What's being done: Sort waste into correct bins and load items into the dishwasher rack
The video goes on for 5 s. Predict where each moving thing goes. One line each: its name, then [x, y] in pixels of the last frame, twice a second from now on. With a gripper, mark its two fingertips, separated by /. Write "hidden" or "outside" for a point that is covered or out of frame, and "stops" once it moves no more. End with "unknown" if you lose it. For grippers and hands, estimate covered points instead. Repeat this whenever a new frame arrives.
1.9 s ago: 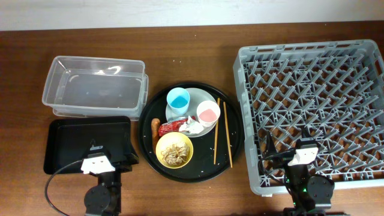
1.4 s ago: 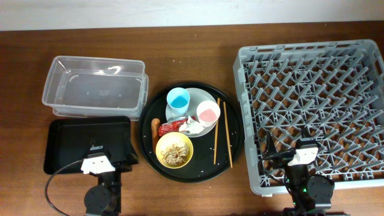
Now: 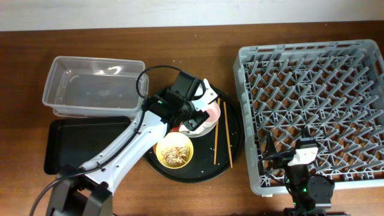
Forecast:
crumpled white napkin: [191, 126] [191, 126] hidden hidden hidden hidden [97, 94] [97, 94] [97, 94] hidden [97, 94]
red wrapper: [176, 125] [176, 125] hidden [181, 125] [181, 125] [181, 125] [181, 125] [183, 124] [181, 114] [116, 70] [86, 58]
robot's left gripper: [192, 103]/[205, 117] [192, 112]/[201, 124] [196, 122]/[202, 129] [195, 113]/[195, 113] [95, 75]/[95, 75] [79, 83]/[105, 77] [157, 112]/[172, 117] [165, 123]/[170, 125] [165, 116]/[165, 116] [113, 84]/[113, 84] [82, 73]/[82, 73]

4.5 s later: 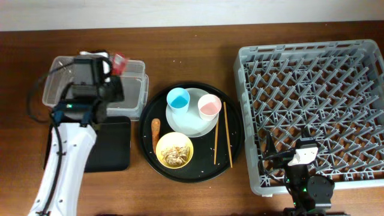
red wrapper: [116, 70] [86, 58] [92, 72] [95, 81] stops
orange carrot: [155, 136] [155, 136] [155, 136] [155, 136] [155, 136] [155, 137] [131, 144] [107, 150] hidden hidden hidden
robot's left gripper: [113, 84]/[113, 84] [82, 73]/[82, 73] [85, 82]/[105, 75] [134, 109]/[156, 106] [149, 131]/[163, 131] [151, 135]/[162, 134] [153, 133]/[155, 133] [96, 144]/[98, 143] [97, 148]/[104, 143] [127, 147]/[127, 147] [128, 132]/[129, 132]

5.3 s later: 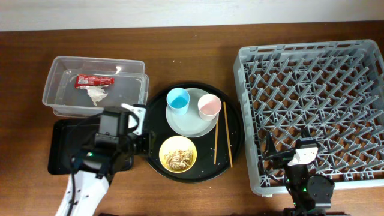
robot's left gripper: [146, 134]/[152, 135] [161, 153]/[164, 154] [141, 140]/[144, 140] [145, 131]/[174, 137] [145, 131]/[174, 137] [142, 128]/[171, 134] [142, 128]/[170, 134] [142, 128]/[170, 134] [142, 128]/[170, 134] [162, 125]/[176, 128] [194, 157]/[205, 162]

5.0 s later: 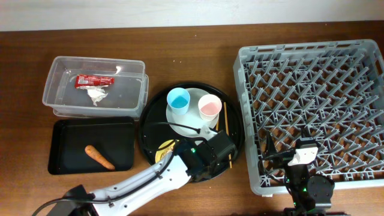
yellow bowl: [174, 158] [174, 158] [174, 158] [157, 145] [123, 135] [101, 130] [96, 123] [90, 121] [109, 124] [162, 140] [161, 146]
beige food scraps: [174, 161] [174, 161] [174, 161] hidden hidden [98, 141] [101, 142] stops
robot's left gripper: [194, 157]/[205, 162] [185, 157]/[196, 161] [188, 163]/[193, 164] [187, 162]/[187, 162] [132, 128]/[132, 128] [110, 124]/[110, 124] [94, 118]/[94, 118] [83, 120]/[83, 120] [100, 120]/[100, 120] [181, 139]/[181, 139] [176, 150]/[176, 150]

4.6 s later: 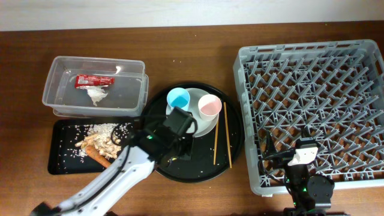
robot's left gripper: [184, 144]/[184, 144] [172, 149]/[178, 150] [114, 107]/[147, 101] [87, 111]/[118, 98] stops
robot's right gripper: [269, 132]/[300, 129] [269, 132]/[300, 129] [269, 132]/[300, 129] [267, 134]/[299, 128] [264, 110]/[294, 110] [209, 127]/[238, 122] [222, 131]/[226, 131] [229, 138]/[234, 137] [227, 136]/[232, 136] [223, 138]/[232, 137] [223, 137]/[232, 136]

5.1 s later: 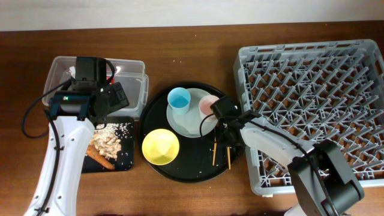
wooden chopstick: [227, 136] [247, 115] [263, 98] hidden hidden hidden hidden hidden hidden hidden hidden
wooden chopstick: [217, 133] [217, 133] [217, 133] [217, 133] [218, 131] [224, 122] [254, 104] hidden hidden hidden hidden
robot's left gripper: [86, 110]/[118, 97] [86, 111]/[118, 97] [86, 110]/[118, 97] [86, 110]/[118, 97] [86, 110]/[118, 97] [86, 111]/[118, 97] [86, 110]/[118, 97] [86, 110]/[118, 97] [86, 110]/[118, 97] [107, 91]/[133, 80] [196, 110]/[206, 110]
robot's right gripper: [225, 138]/[230, 137] [242, 109]/[243, 109] [259, 97]/[262, 96] [210, 124]/[215, 124] [214, 134]/[220, 136] [221, 128]/[221, 128] [263, 102]/[264, 102] [252, 108]/[266, 106] [241, 103]/[270, 101] [241, 105]/[271, 103] [246, 106]/[276, 105]

